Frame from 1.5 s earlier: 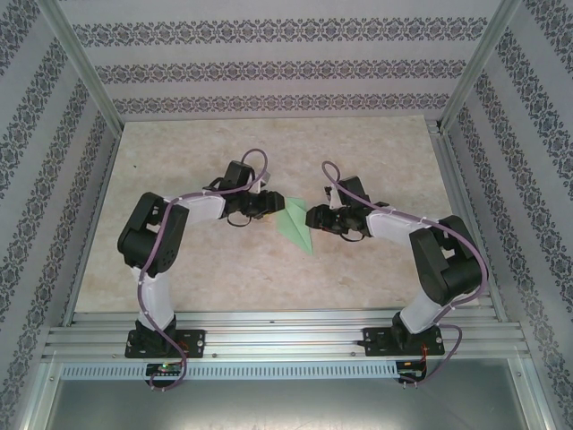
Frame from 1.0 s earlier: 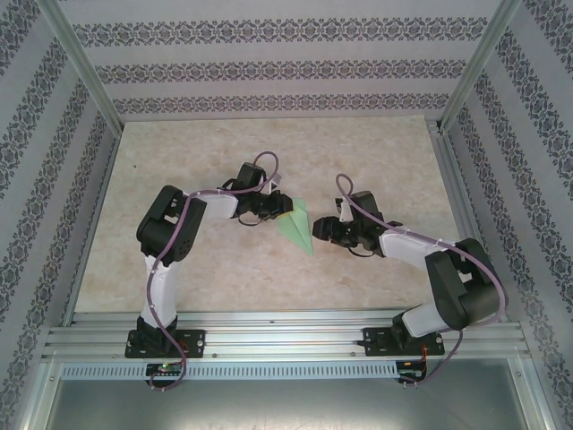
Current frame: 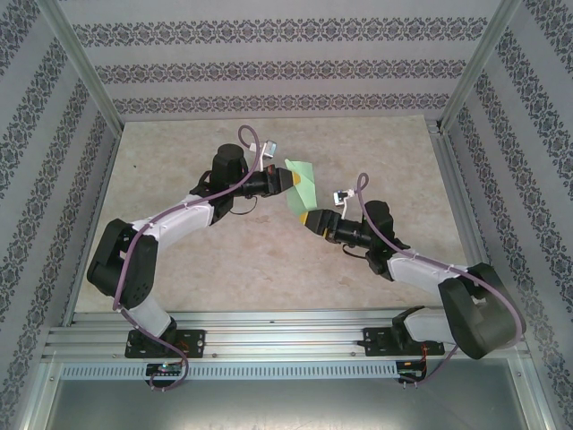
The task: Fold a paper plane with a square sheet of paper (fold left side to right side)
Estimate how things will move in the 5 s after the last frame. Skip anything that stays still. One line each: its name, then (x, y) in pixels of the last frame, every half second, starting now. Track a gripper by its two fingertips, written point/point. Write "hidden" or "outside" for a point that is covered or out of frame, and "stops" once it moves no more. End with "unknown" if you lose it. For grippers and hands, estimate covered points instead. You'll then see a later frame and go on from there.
green folded paper: (302, 189) (305, 197) (308, 205) (309, 213) (308, 222) (307, 231) (305, 232) (303, 230) stops
robot's left gripper: (299, 180)/(299, 180) (298, 182)/(299, 182) (250, 179)/(263, 175) (200, 204)/(218, 195) (218, 214)/(234, 205) (275, 231)/(288, 225) (297, 224)/(298, 224) (293, 219)/(293, 219) (292, 222)/(292, 222) (283, 218)/(288, 218) (270, 220)/(282, 225)
robot's right gripper: (300, 218)/(307, 224) (303, 216)/(304, 217) (315, 223)/(316, 223) (322, 239)/(323, 238) (302, 259)/(316, 247) (321, 235)/(343, 234) (336, 230)/(350, 236) (319, 221)/(328, 225) (312, 218)/(316, 220) (312, 221)/(312, 221) (313, 217)/(313, 217)

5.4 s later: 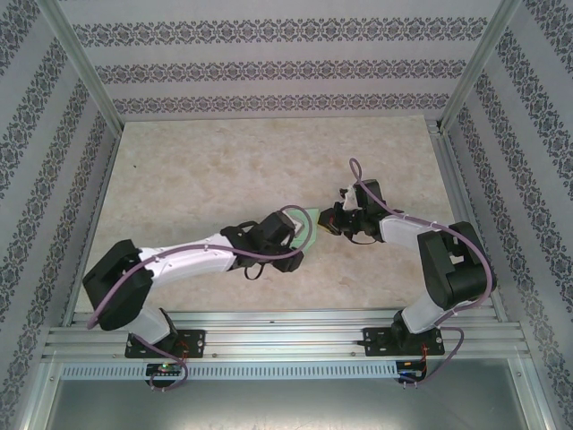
robot's left gripper: (282, 250)/(297, 258) (288, 248)/(302, 258) (284, 253)/(292, 258) (290, 258)/(292, 259) (297, 250)/(297, 250) (305, 252)/(306, 252) (307, 253)/(307, 253) (306, 252)/(306, 252) (306, 251)/(306, 251) (300, 251)/(306, 250) (288, 232)/(295, 230)
robot's right gripper: (315, 223)/(315, 223) (315, 226)/(315, 226) (315, 227)/(315, 227) (315, 226)/(317, 227) (326, 220)/(337, 228) (315, 227)/(326, 235) (313, 230)/(323, 236) (308, 231)/(316, 236) (305, 234)/(311, 238) stops

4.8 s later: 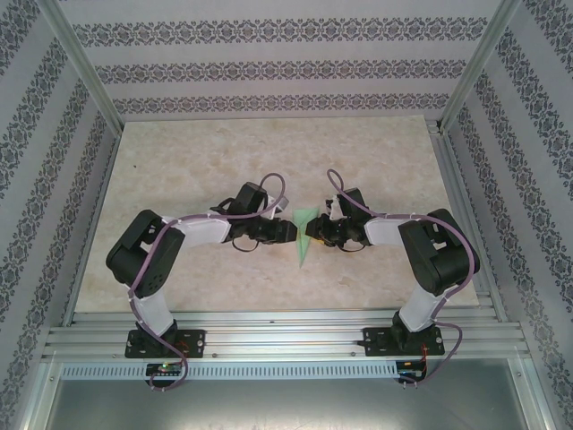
robot's left gripper: (291, 240)/(299, 239) (295, 227)/(301, 225) (296, 229)/(302, 228) (299, 230)/(302, 229) (299, 229)/(299, 229) stops

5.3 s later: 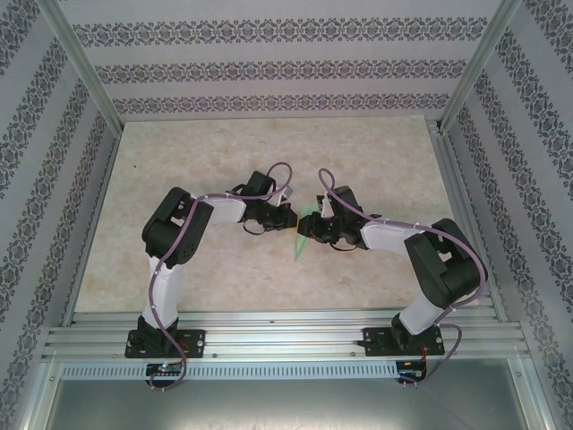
robot's left gripper: (298, 226)/(298, 226) (299, 225)/(299, 225) (300, 224)/(301, 224) (301, 223)/(301, 223) (301, 223)/(304, 222) (277, 234)/(281, 232) (294, 245)/(299, 244) (298, 247)/(305, 246) (300, 246)/(300, 246) stops
robot's right gripper: (297, 230)/(302, 232) (297, 230)/(302, 232) (299, 232)/(304, 234) (300, 232)/(305, 234) (299, 231)/(304, 234) (300, 230)/(305, 233) (301, 230)/(305, 233) (301, 230)/(305, 233) (302, 229)/(306, 232) (312, 220)/(317, 223) (306, 223)/(311, 226)

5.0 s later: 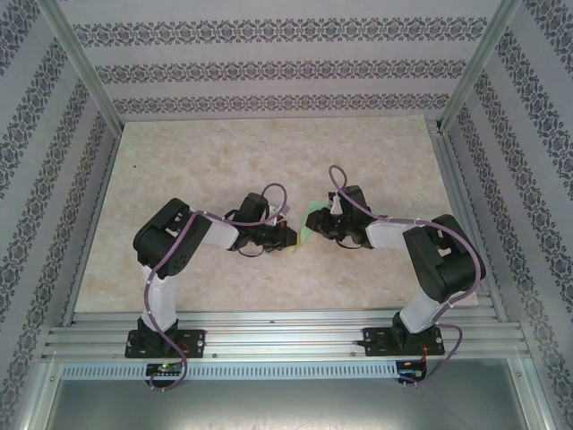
robot's right gripper: (306, 223)/(311, 226) (303, 223)/(308, 226) (303, 221)/(307, 224) (299, 220)/(304, 223) (300, 221)/(304, 224) (300, 221)/(304, 224) (300, 221)/(304, 224) (300, 221)/(305, 223) (307, 214)/(311, 216) (317, 197)/(321, 199) (335, 181)/(340, 184)

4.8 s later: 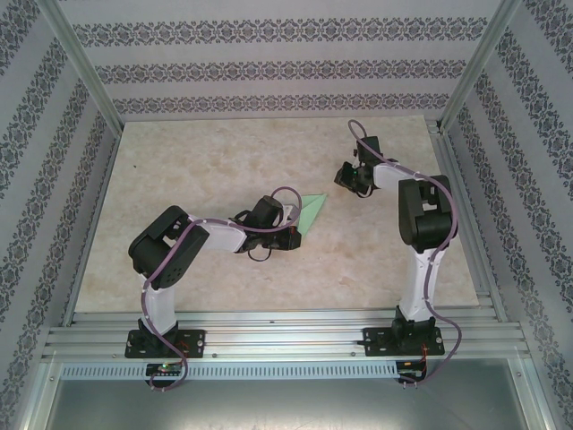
green folded paper: (308, 213) (308, 214) (307, 216) (306, 216) (306, 217) (305, 217) (306, 216) (306, 215) (308, 211) (313, 203) (309, 207)
robot's left gripper: (300, 244)/(300, 244) (300, 244)/(300, 244) (300, 244)/(301, 245) (298, 258)/(298, 258) (293, 262)/(294, 262) (296, 252)/(297, 252) (297, 252)/(297, 252) (297, 252)/(297, 252) (297, 252)/(297, 252) (297, 252)/(297, 252) (294, 249)/(296, 249)
robot's right gripper: (337, 181)/(341, 184) (315, 198)/(319, 201) (307, 221)/(311, 223) (306, 221)/(310, 223) (305, 220)/(310, 222) (305, 220)/(309, 222) (305, 220)/(308, 222) (299, 237)/(301, 238) (301, 231)/(303, 232) (310, 216)/(313, 217) (304, 220)/(307, 221)

